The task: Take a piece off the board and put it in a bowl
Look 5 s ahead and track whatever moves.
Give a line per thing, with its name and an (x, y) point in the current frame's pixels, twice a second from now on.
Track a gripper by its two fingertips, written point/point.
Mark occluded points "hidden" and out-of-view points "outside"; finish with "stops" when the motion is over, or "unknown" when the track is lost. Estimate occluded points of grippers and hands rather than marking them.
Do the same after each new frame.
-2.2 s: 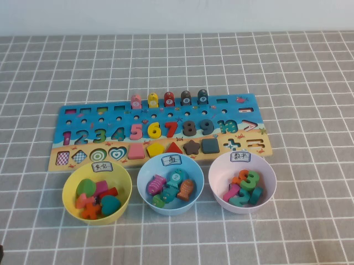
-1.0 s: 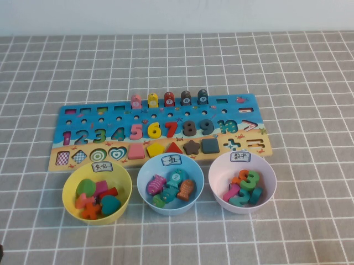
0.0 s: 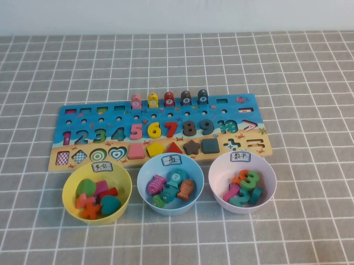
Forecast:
robot's left gripper: outside (21, 177)/(21, 177) (70, 104)/(70, 104) (106, 87)/(106, 87) (130, 77)/(130, 77) (124, 83)/(142, 82) (131, 89)/(149, 88) (131, 97)/(149, 97) (133, 96)/(150, 96) (133, 99)/(151, 99) (135, 99)/(149, 99)

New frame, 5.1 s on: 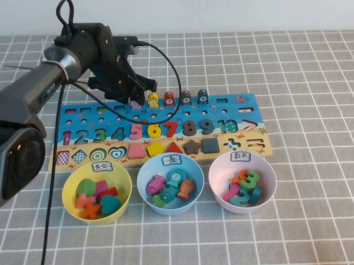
pink fish piece: (136, 102) (134, 101) (133, 98) (124, 84) (109, 65) hidden hidden hidden hidden hidden (174, 189)
robot's left gripper: (136, 99)/(148, 99) (137, 100)/(146, 100) (137, 97)/(146, 97) (129, 83)/(139, 83) (112, 66)/(123, 68) (127, 137)/(138, 142) (149, 173)/(159, 180) (163, 188)/(174, 193) (175, 184)/(185, 188) (171, 184)/(186, 190) (159, 177)/(183, 188)

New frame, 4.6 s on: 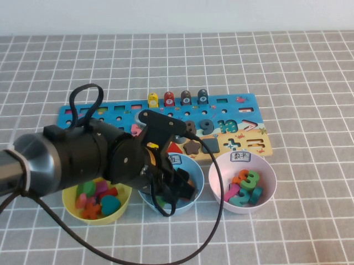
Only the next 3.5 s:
robot's left gripper: (169, 183)/(189, 191) (152, 188)/(172, 197) (129, 204)/(129, 204) (95, 220)/(95, 221) (91, 214)/(92, 214) outside outside outside

